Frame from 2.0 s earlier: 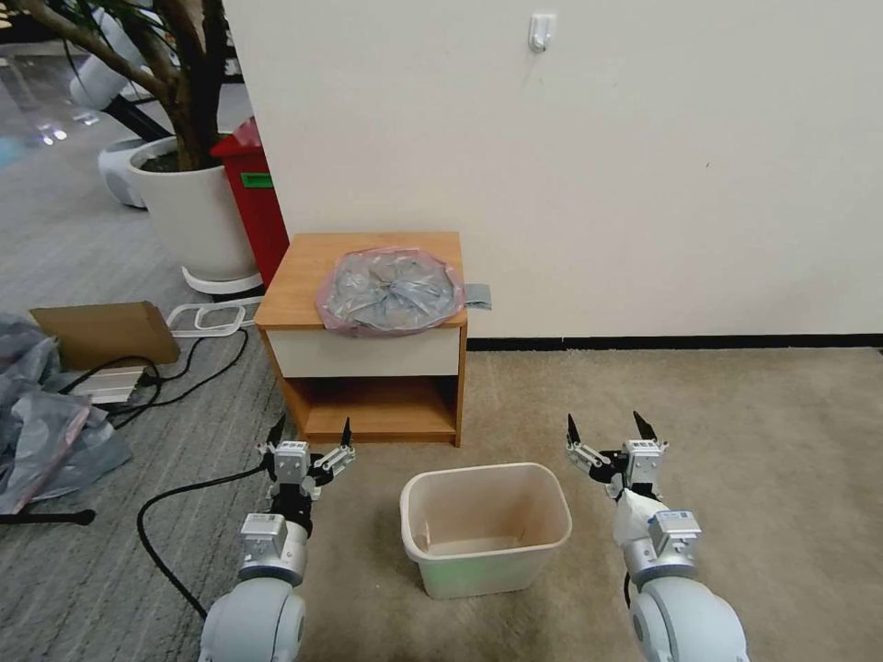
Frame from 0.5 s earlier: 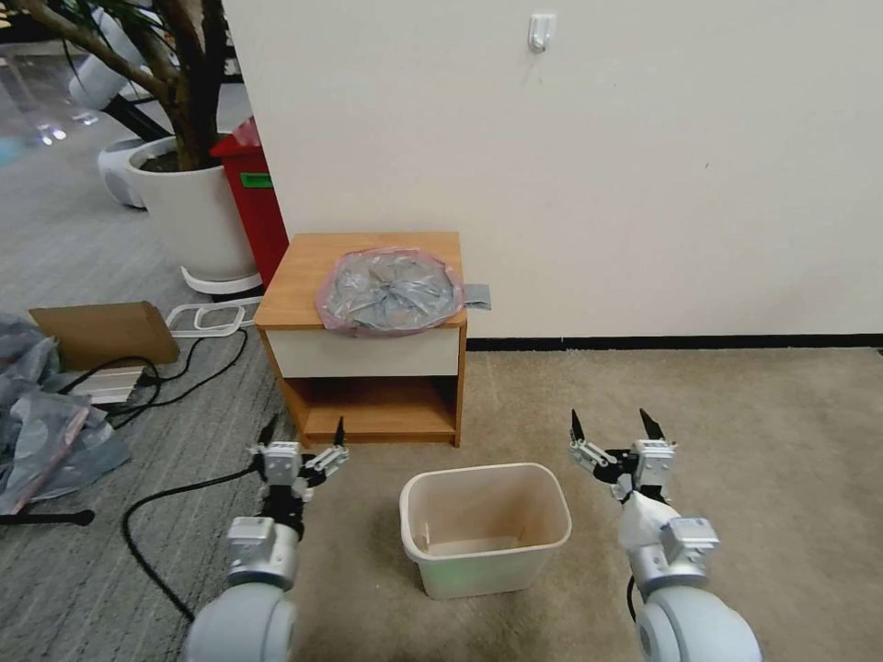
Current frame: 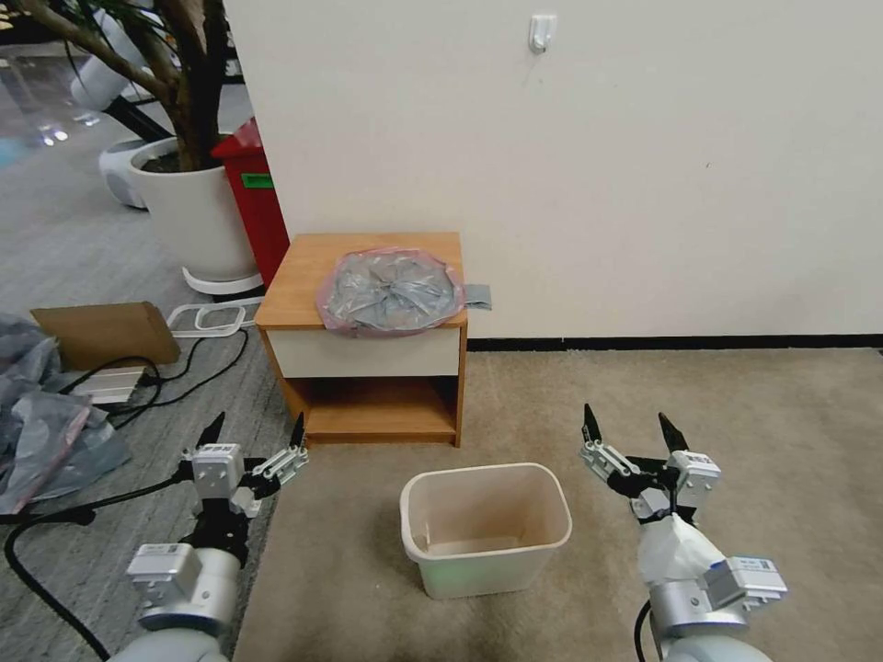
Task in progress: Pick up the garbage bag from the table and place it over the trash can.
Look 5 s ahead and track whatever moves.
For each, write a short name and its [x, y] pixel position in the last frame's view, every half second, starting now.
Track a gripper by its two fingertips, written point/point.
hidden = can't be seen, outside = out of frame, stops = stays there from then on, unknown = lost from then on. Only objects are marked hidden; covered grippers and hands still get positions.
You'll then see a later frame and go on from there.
gray garbage bag with pink rim: [393, 292] [393, 292] [393, 292] [393, 292] [393, 292] [392, 292] [391, 292] [382, 306] [382, 392] [398, 479] [410, 511]
robot's left gripper: [226, 413]/[303, 412] [214, 430]/[296, 430] [214, 430]/[295, 430] [218, 429]/[297, 428] [218, 426]/[298, 426] [216, 421]/[296, 420] [214, 420]/[294, 420] [216, 420]/[296, 419] [223, 417]/[302, 417] stops
robot's right gripper: [661, 417]/[589, 407] [645, 405]/[579, 394] [547, 356]/[519, 327] [500, 338]/[488, 303] [498, 325]/[487, 292] [490, 309]/[485, 295] [485, 301]/[485, 301] [482, 308]/[482, 308] [478, 353]/[478, 353] [482, 467]/[482, 467] [509, 476]/[509, 476]

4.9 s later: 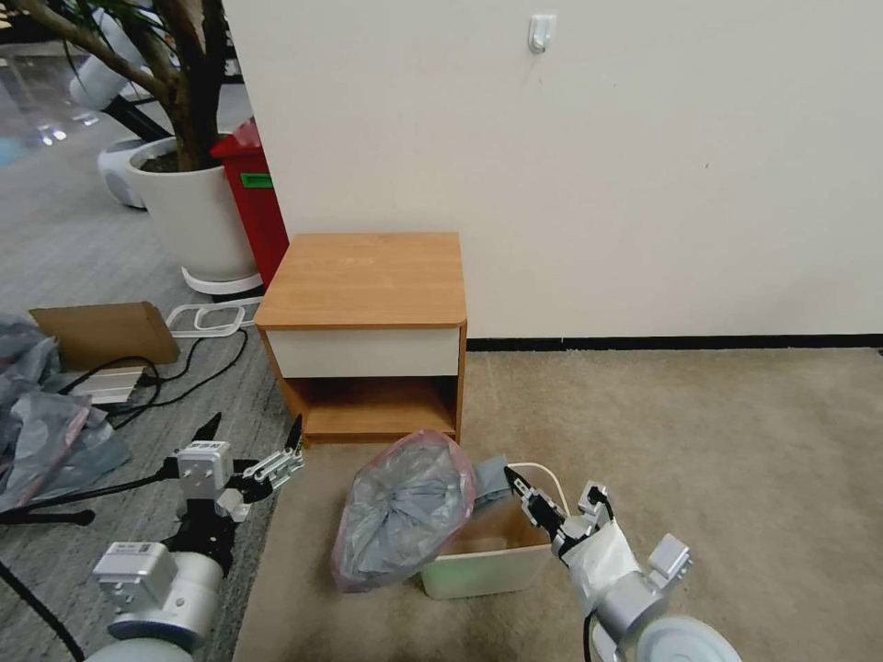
gray garbage bag with pink rim: [408, 512] [416, 508] [420, 503] [422, 504] [430, 505] [449, 504] [463, 503] [467, 503] [467, 504] [465, 499] [462, 485]
cream plastic trash can: [486, 528] [486, 528] [486, 528] [486, 528] [486, 528] [486, 528] [486, 528] [485, 528] [484, 532] [481, 527] [477, 509]
robot's left gripper: [223, 415]/[302, 416] [221, 412]/[300, 411] [248, 420]/[324, 420] [303, 472]/[369, 476] [343, 488]/[379, 490] [370, 492]/[404, 496] [383, 501]/[414, 506] [386, 498]/[419, 502] [400, 504]/[414, 505] [401, 498]/[406, 498] [394, 463]/[400, 464]
robot's right gripper: [506, 469]/[506, 469] [532, 487]/[526, 482] [559, 485]/[532, 466] [576, 482]/[539, 455] [575, 485]/[538, 457] [572, 487]/[536, 458] [579, 485]/[542, 456] [584, 488]/[545, 459] [582, 496]/[543, 468] [584, 463]/[532, 452] [565, 452]/[509, 456]

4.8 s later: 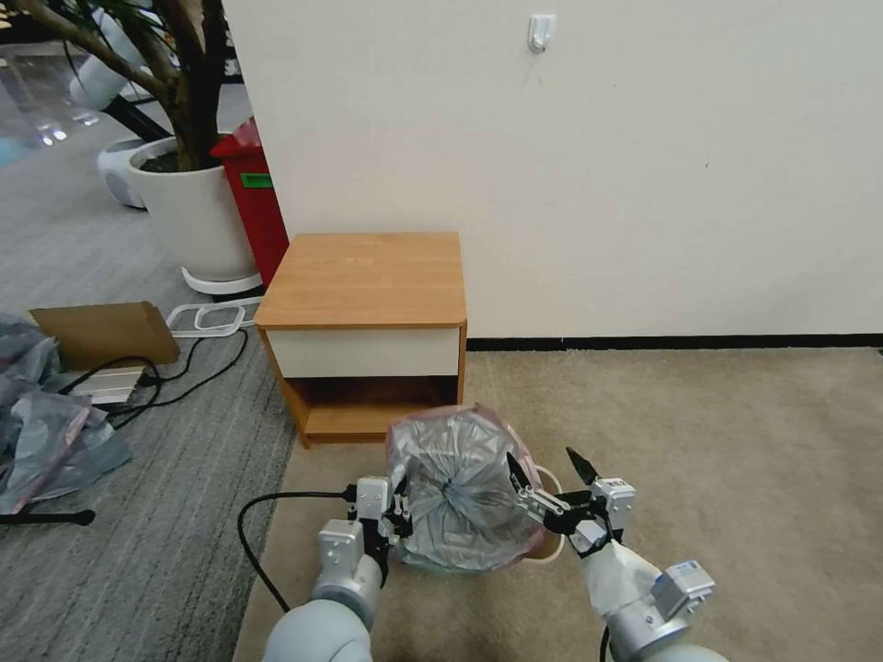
gray garbage bag with pink rim: [464, 488] [459, 480] [454, 472] [463, 469] [472, 469] [470, 458] [455, 450] [449, 435] [449, 424] stops
cream plastic trash can: [477, 512] [476, 504] [475, 496] [478, 496] [479, 494] [476, 482] [462, 469] [456, 453] [456, 442] stops
robot's left gripper: [400, 476]/[405, 477] [393, 457]/[399, 457] [393, 457]/[399, 457] [393, 462]/[398, 462] [393, 461]/[399, 461] [391, 456]/[396, 456] [381, 460]/[386, 459] [371, 444]/[376, 443] [374, 435]/[379, 434] stops
robot's right gripper: [568, 452]/[510, 457] [548, 449]/[506, 454] [524, 451]/[513, 453] [528, 434]/[528, 434] [558, 424]/[558, 425] [576, 444]/[576, 444] [607, 409]/[587, 405] [576, 464]/[524, 457] [541, 475]/[487, 472] [524, 468]/[483, 467] [503, 464]/[495, 464]

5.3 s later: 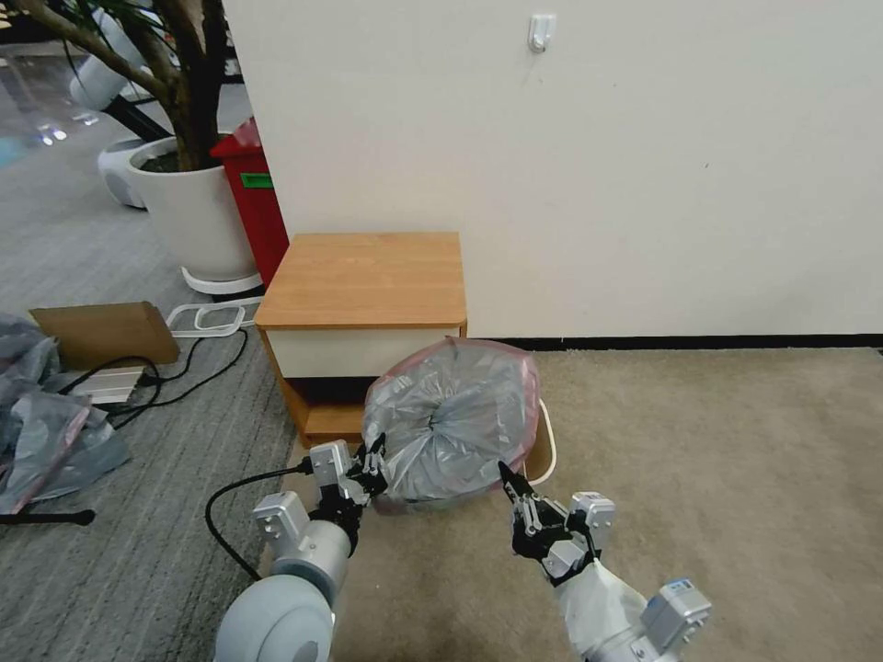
gray garbage bag with pink rim: [450, 423] [448, 421] [443, 421] [453, 423] [462, 425] [466, 425] [465, 426] [465, 428] [468, 428] stops
cream plastic trash can: [462, 443] [458, 440] [453, 437] [463, 439] [473, 441] [479, 441] [480, 444] [472, 439] stops
robot's left gripper: [379, 435]/[384, 434] [375, 434]/[380, 433] [373, 436]/[377, 434] [378, 436]/[382, 435] [391, 440]/[395, 438] stops
robot's right gripper: [501, 467]/[501, 467] [528, 467]/[528, 467] [524, 460]/[512, 460] [531, 462]/[491, 459] [523, 455]/[472, 450] [508, 451]/[483, 448] [501, 455]/[501, 455] [520, 462]/[520, 462] [535, 456]/[523, 455] [574, 423]/[526, 421] [575, 399]/[520, 386]

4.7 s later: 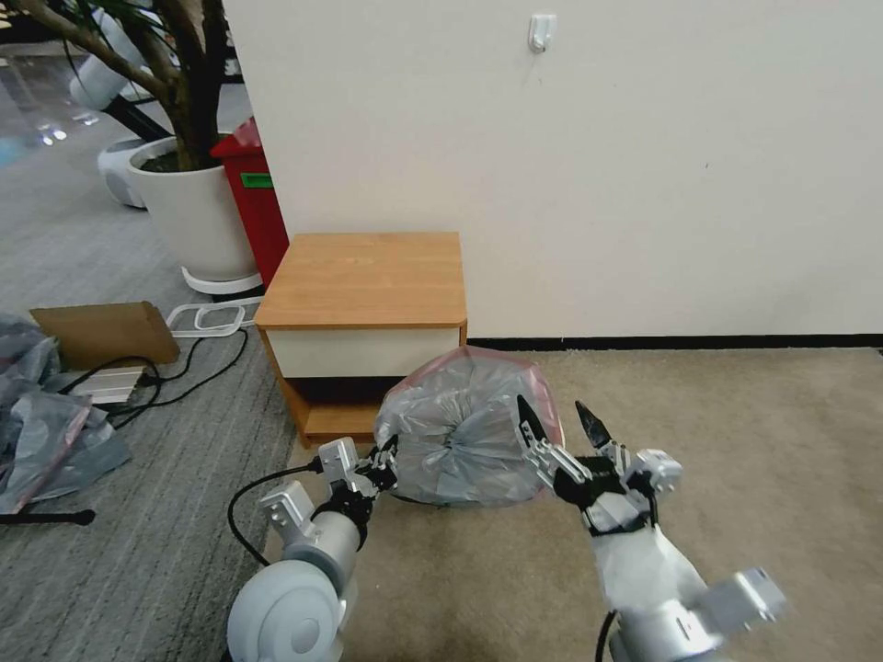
gray garbage bag with pink rim: [469, 428] [473, 433] [478, 438] [481, 442] [487, 448] [494, 454] [495, 453] [498, 452] [500, 455] [498, 458] [505, 466]
cream plastic trash can: [470, 439] [475, 444] [479, 450] [482, 455] [486, 459] [490, 462] [492, 461] [495, 458] [498, 461] [498, 465] [508, 479]
robot's left gripper: [392, 438]/[396, 436] [400, 441]/[404, 439] [403, 444]/[407, 442] [404, 450]/[409, 448] [405, 452]/[409, 450] [416, 454]/[421, 453] [411, 456]/[415, 454] [412, 453]/[416, 451] [417, 450]/[421, 448] [428, 465]/[432, 463] [431, 464]/[434, 463]
robot's right gripper: [577, 406]/[521, 400] [570, 402]/[519, 386] [559, 395]/[532, 385] [554, 389]/[553, 389] [565, 398]/[565, 398] [563, 409]/[563, 409] [573, 397]/[573, 396] [590, 408]/[590, 408] [583, 424]/[583, 424] [556, 431]/[556, 431] [573, 439]/[572, 439]

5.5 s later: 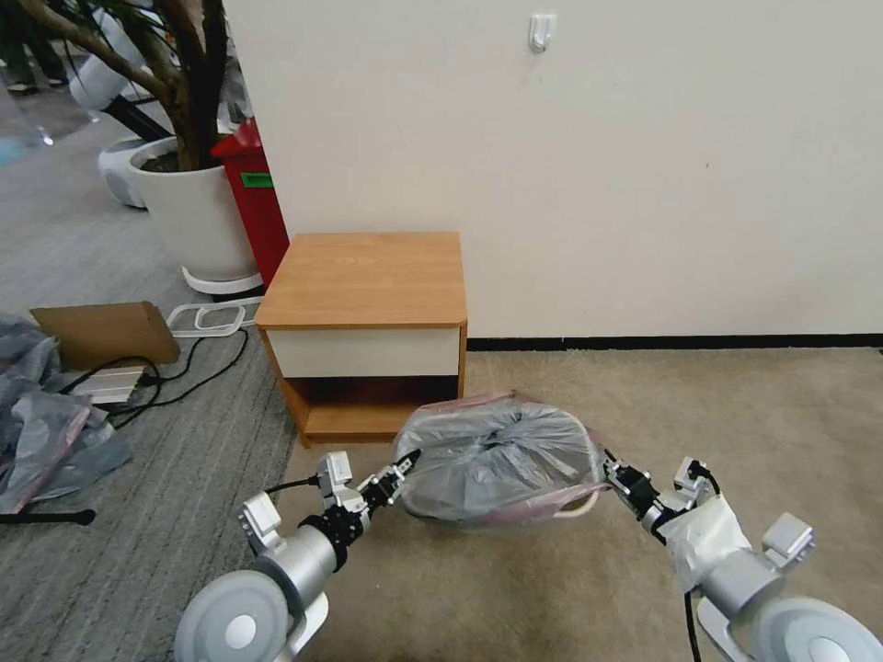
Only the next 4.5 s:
gray garbage bag with pink rim: [499, 459] [494, 449] [496, 449] [493, 450] [468, 441] [456, 453] [451, 452] [458, 449] [474, 454] [485, 458]
cream plastic trash can: [498, 463] [484, 448] [495, 447] [492, 447] [466, 441] [456, 454] [451, 453] [458, 450] [474, 454] [485, 458]
robot's left gripper: [414, 452]/[418, 450] [402, 441]/[405, 438] [413, 434]/[416, 431] [411, 433]/[414, 429] [386, 436]/[389, 433] [379, 438]/[383, 436] [371, 427]/[376, 426] [375, 418]/[381, 419] [395, 421]/[400, 422] [403, 422]/[409, 423]
robot's right gripper: [585, 445]/[585, 445] [581, 447]/[581, 447] [575, 456]/[575, 456] [575, 462]/[574, 461] [619, 434]/[601, 418] [567, 365]/[524, 388] [444, 421]/[436, 436] [439, 435]/[439, 435] [437, 436]/[437, 436] [444, 431]/[444, 432]

